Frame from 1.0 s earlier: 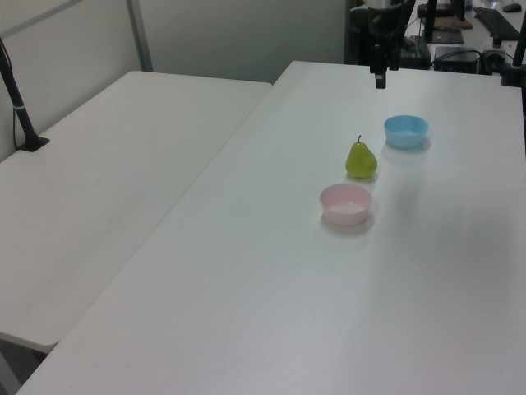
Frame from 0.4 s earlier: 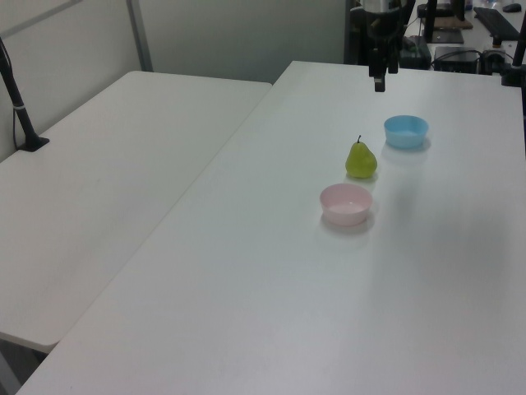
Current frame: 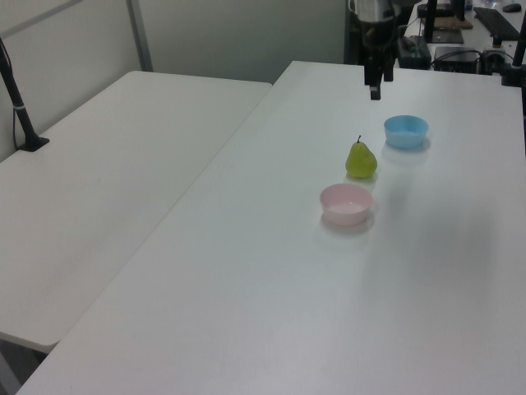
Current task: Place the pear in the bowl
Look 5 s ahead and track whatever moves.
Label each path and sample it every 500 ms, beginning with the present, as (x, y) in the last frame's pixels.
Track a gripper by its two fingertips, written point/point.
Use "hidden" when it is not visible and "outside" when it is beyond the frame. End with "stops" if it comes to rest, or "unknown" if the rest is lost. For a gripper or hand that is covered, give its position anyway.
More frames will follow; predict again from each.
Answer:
green pear: (361, 161) (361, 161) (361, 164) (360, 162) (358, 149) (353, 118) (345, 126) (342, 152) (345, 179) (344, 194) (344, 199)
gripper: (388, 83)/(376, 100) (362, 125)/(351, 143) (359, 154)/(352, 174) (364, 158)/(360, 174) (361, 145)/(357, 160) (360, 110)/(354, 123) (350, 120)/(345, 133) (344, 147)/(341, 161) (349, 183)/(346, 199) (345, 179)/(341, 202) (356, 114)/(347, 132)

